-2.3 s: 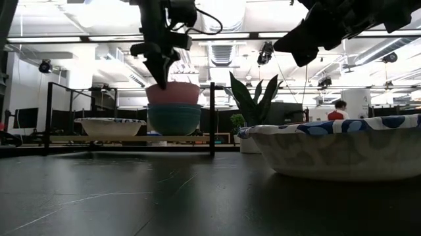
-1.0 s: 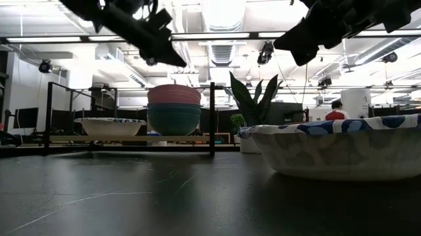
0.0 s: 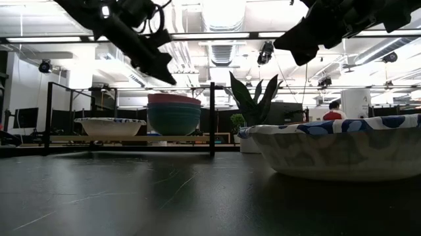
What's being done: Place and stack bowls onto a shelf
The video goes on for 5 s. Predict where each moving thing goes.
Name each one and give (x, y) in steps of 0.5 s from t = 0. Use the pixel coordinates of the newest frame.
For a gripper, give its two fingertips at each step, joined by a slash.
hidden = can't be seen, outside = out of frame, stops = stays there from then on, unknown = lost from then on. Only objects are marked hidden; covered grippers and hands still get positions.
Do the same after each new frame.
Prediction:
blue-patterned paper bowl: hidden hidden hidden hidden hidden hidden hidden hidden (5, 118) (45, 105) (84, 91)
left gripper: (174, 85)/(176, 83) (167, 92)/(169, 90) (156, 90)/(159, 87) (134, 52)/(136, 46) (120, 29)/(123, 21) outside (20, 47)/(30, 33) outside outside outside outside
right gripper: (275, 49)/(273, 45) (275, 49)/(273, 45) (275, 48)/(273, 44) (276, 47)/(274, 43) (277, 46)/(275, 41) (277, 44)/(275, 39) (275, 39)/(273, 34) (275, 37)/(272, 32) stops

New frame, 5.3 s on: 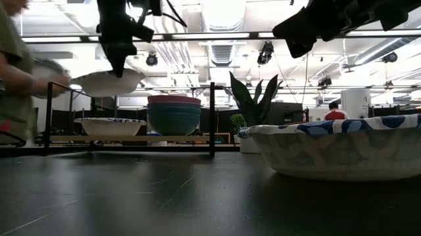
blue-patterned paper bowl: (108, 83) (105, 94) (107, 110) (108, 119) (109, 123) stops
blue-patterned paper bowl: (349, 148) (349, 148) (349, 148) (349, 148) (349, 148) (349, 148) (349, 148) (349, 148) (349, 147) (348, 131) (347, 127)
left gripper: (119, 77)/(121, 75) (116, 88)/(119, 86) (118, 94)/(121, 90) (129, 68)/(133, 65) (148, 43)/(151, 33) (175, 40)/(176, 22) (206, 70)/(208, 51) (236, 101)/(239, 80) (249, 128)/(258, 106) (249, 147)/(262, 127) (248, 149)/(262, 130)
right gripper: (274, 36)/(272, 30) (274, 36)/(272, 30) (274, 36)/(272, 30) (274, 36)/(272, 30) (276, 39)/(273, 33) (280, 43)/(278, 38) (288, 48)/(286, 43) (297, 53)/(294, 48) (300, 55)/(297, 50) stops

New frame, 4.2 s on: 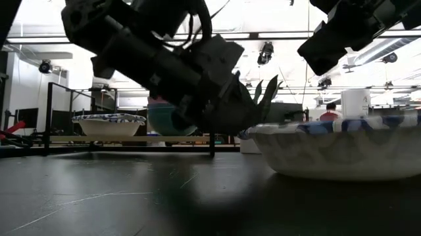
blue-patterned paper bowl: (349, 147) (347, 126) (346, 126) (336, 120) (279, 128) (212, 81) (162, 47) (120, 55) (111, 88) (111, 105) (109, 120)
left gripper: (249, 138)/(262, 115) (248, 149)/(262, 130) (247, 149)/(261, 132) (243, 149)/(254, 135) (218, 139)/(225, 130) (165, 79)/(174, 71) (122, 45)/(130, 39) (93, 49)/(97, 46) (89, 74)/(93, 72) (95, 82)/(101, 80) (106, 79)/(113, 76)

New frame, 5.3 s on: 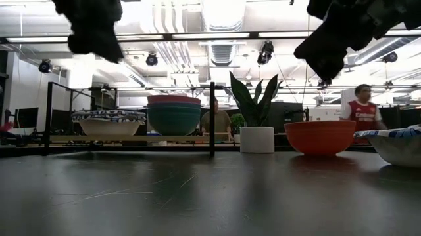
blue-patterned paper bowl: (409, 147) (409, 147) (409, 147) (409, 147) (403, 147) (350, 133) (278, 117) (242, 112) (239, 107) (205, 90) (167, 57)
left gripper: (117, 64)/(123, 58) (126, 18)/(128, 5) (136, 30)/(140, 19) (138, 28)/(141, 16) (140, 24)/(144, 10) (159, 23)/(165, 9) (186, 42)/(197, 29) (198, 70)/(211, 59) (204, 71)/(208, 68) (179, 59)/(183, 56) (145, 36)/(148, 33)
right gripper: (296, 58)/(293, 54) (328, 68)/(335, 67) (383, 105)/(399, 100) (387, 127)/(402, 124) (393, 136)/(402, 134) (348, 119)/(352, 117) (276, 97)/(280, 95) (246, 90)/(249, 87) (244, 87)/(247, 84) (250, 44)/(248, 38) (262, 19)/(259, 13)

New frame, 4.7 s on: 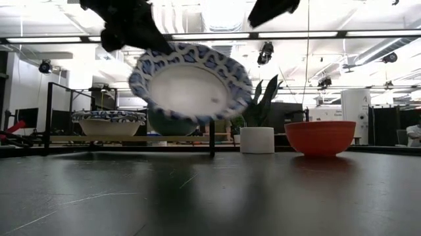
blue-patterned paper bowl: (191, 83) (151, 40) (111, 72) (108, 86) (105, 100) (103, 108) stops
left gripper: (169, 54)/(173, 51) (128, 24)/(132, 20) (93, 52)/(97, 49) (90, 58)/(96, 57) (87, 65)/(95, 64) (84, 78)/(91, 78) (81, 95)/(87, 94) (80, 97)/(86, 95) (79, 97)/(85, 96) stops
right gripper: (253, 28)/(249, 20) (268, 14)/(266, 8) (268, 29)/(268, 14) (268, 29)/(268, 14) (268, 29)/(268, 14) (268, 30)/(268, 15) (269, 31)/(268, 17) (269, 31)/(268, 18) stops

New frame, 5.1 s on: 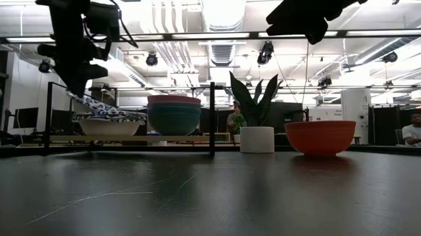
left gripper: (79, 98)/(82, 97) (76, 97)/(80, 96) (74, 96)/(77, 95) (73, 97)/(76, 96) (83, 106)/(87, 104) (77, 101)/(80, 99) (70, 105)/(73, 103) (84, 106)/(89, 104) (106, 74)/(110, 71) (107, 60)/(110, 57) (103, 53)/(105, 49)
right gripper: (268, 34)/(266, 20) (267, 33)/(266, 18) (266, 31)/(265, 16) (265, 30)/(264, 15) (265, 30)/(264, 15) (262, 34)/(261, 20) (261, 36)/(259, 24) (261, 37)/(259, 25) (263, 43)/(264, 30) (281, 60)/(281, 49) (303, 78)/(299, 71)

